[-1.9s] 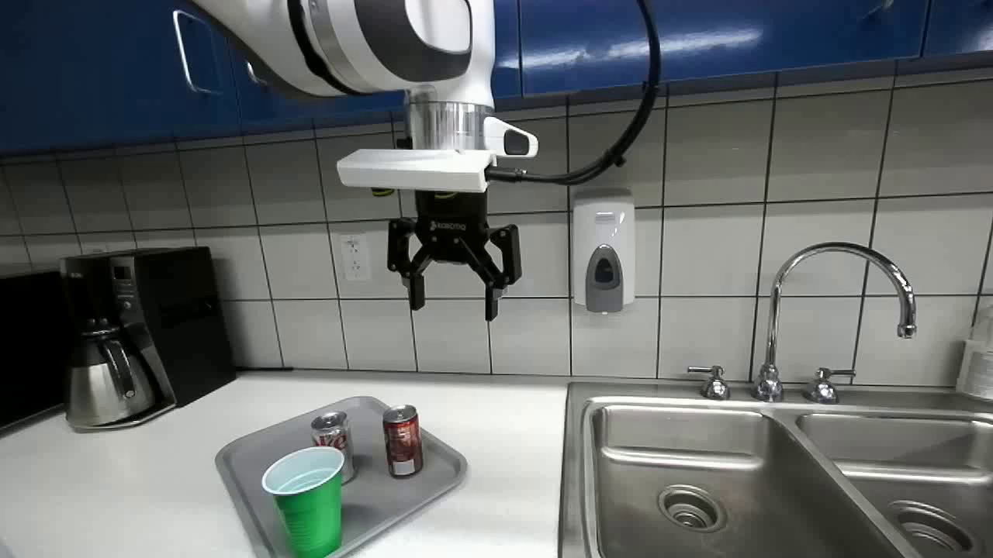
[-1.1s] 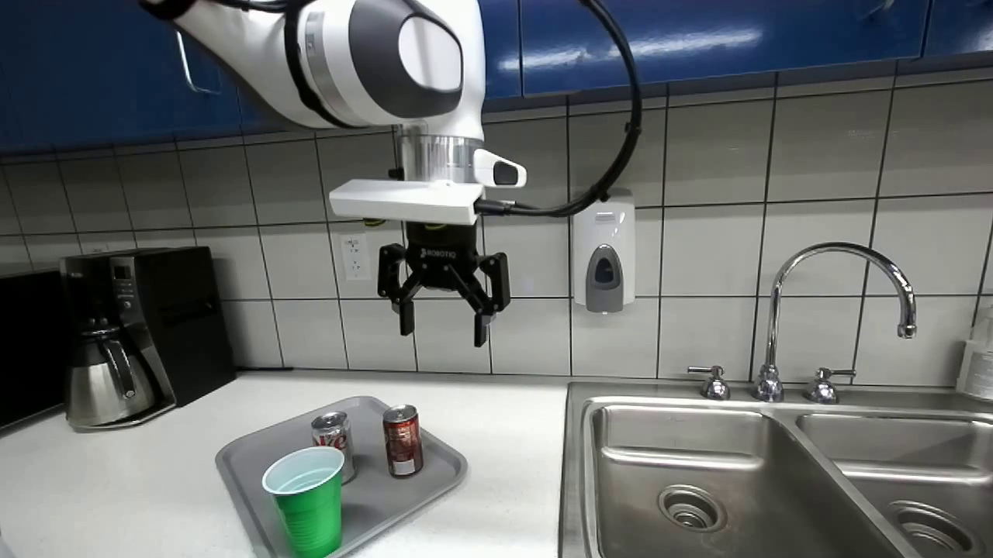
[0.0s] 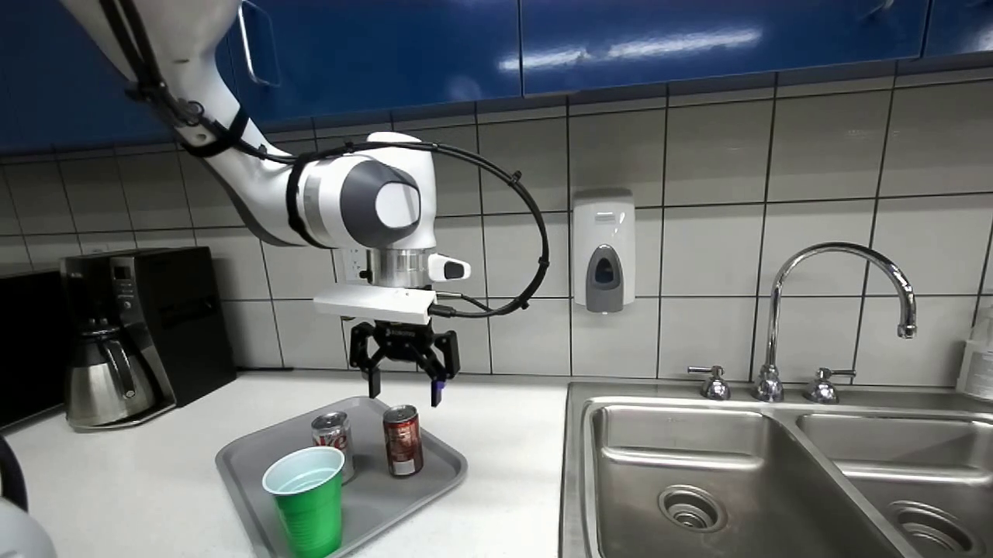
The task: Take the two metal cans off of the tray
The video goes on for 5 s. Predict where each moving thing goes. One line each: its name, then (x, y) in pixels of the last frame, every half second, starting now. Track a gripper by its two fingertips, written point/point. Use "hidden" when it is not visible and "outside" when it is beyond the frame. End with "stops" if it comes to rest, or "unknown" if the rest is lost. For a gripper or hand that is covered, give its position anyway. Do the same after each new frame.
red soda can: (403, 440) (403, 440) (403, 440) (403, 440) (403, 440) (401, 440) (399, 440) (416, 426) (443, 416) (475, 431) (492, 452)
gripper: (435, 403)/(377, 398) (434, 405)/(380, 401) (430, 409)/(379, 407) (431, 417)/(380, 415) (428, 429)/(377, 428) (422, 432)/(376, 432) (416, 434)/(382, 434) (421, 414)/(386, 414) (463, 411)/(427, 410) (495, 422)/(458, 420) (513, 445)/(474, 445)

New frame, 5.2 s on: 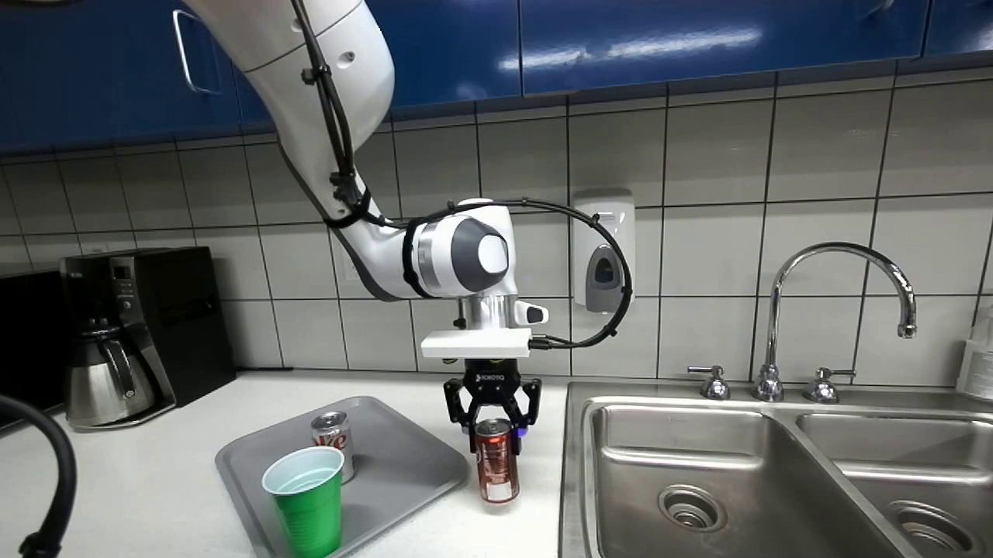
gripper: (516, 453)/(478, 453) (516, 463)/(478, 463) (520, 461)/(470, 460) (515, 408)/(458, 408) (501, 384)/(443, 386) (476, 392)/(417, 395) (440, 389)/(381, 394) (395, 388)/(337, 394) (359, 388)/(302, 394) (351, 389)/(292, 396) (351, 393)/(293, 400)

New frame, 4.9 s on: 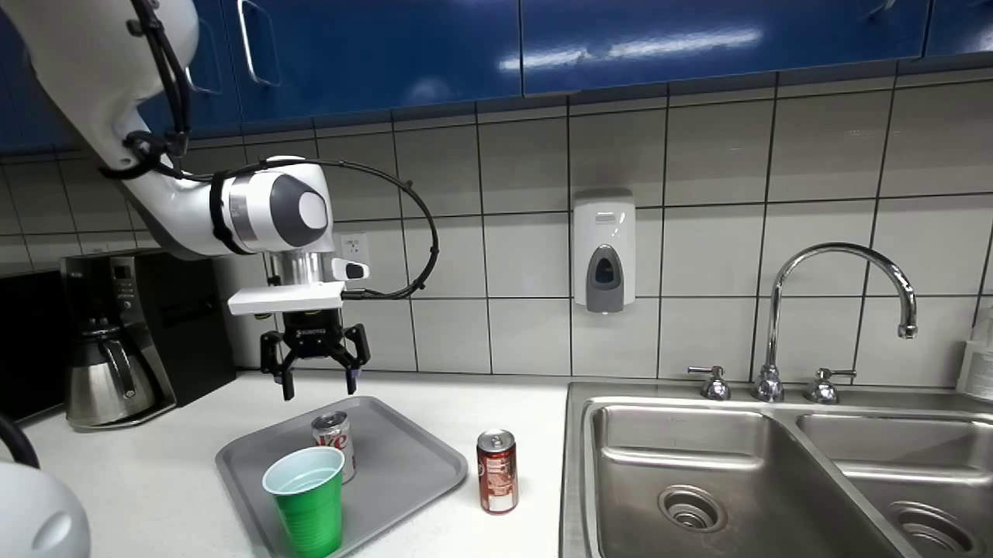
silver Diet Coke can: (334, 448) (334, 448) (334, 448) (334, 448) (334, 448) (333, 448) (331, 445) (335, 422) (355, 407) (390, 399) (425, 397)
gripper: (351, 392)/(292, 399) (353, 403)/(295, 410) (356, 419)/(300, 427) (357, 426)/(301, 436) (357, 436)/(301, 447) (356, 438)/(303, 448) (349, 444)/(312, 451) (350, 426)/(314, 432) (369, 399)/(334, 403) (406, 396)/(373, 398) (440, 397)/(409, 398)

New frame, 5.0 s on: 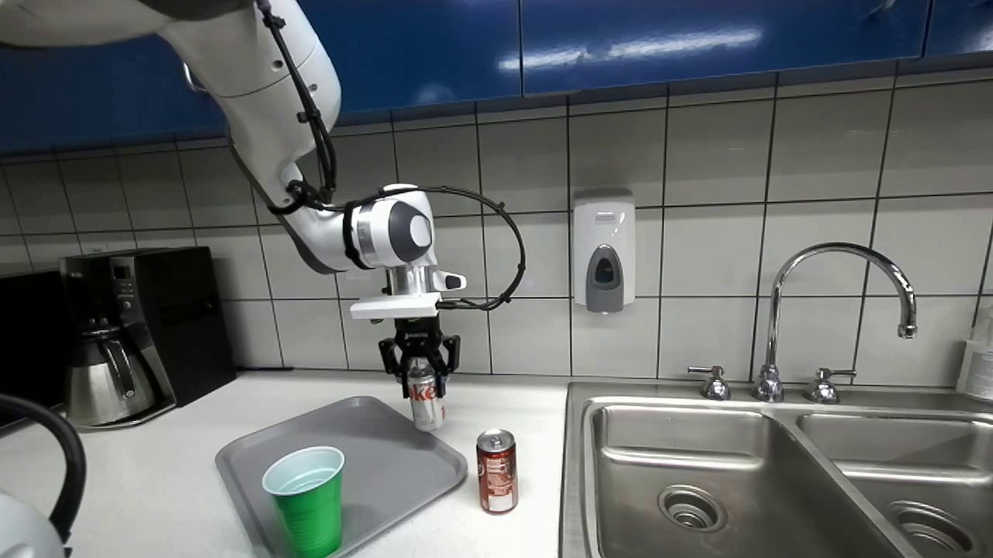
silver Diet Coke can: (425, 397) (450, 397) (467, 405) stops
gripper: (440, 397)/(409, 398) (465, 395)/(435, 396) (481, 403)/(453, 403) (486, 407)/(457, 407) (490, 406)/(452, 406) (493, 391)/(450, 391) (490, 382)/(446, 382) (477, 395)/(430, 395) (452, 411)/(401, 411) (409, 413)/(353, 415) (391, 400)/(333, 402)

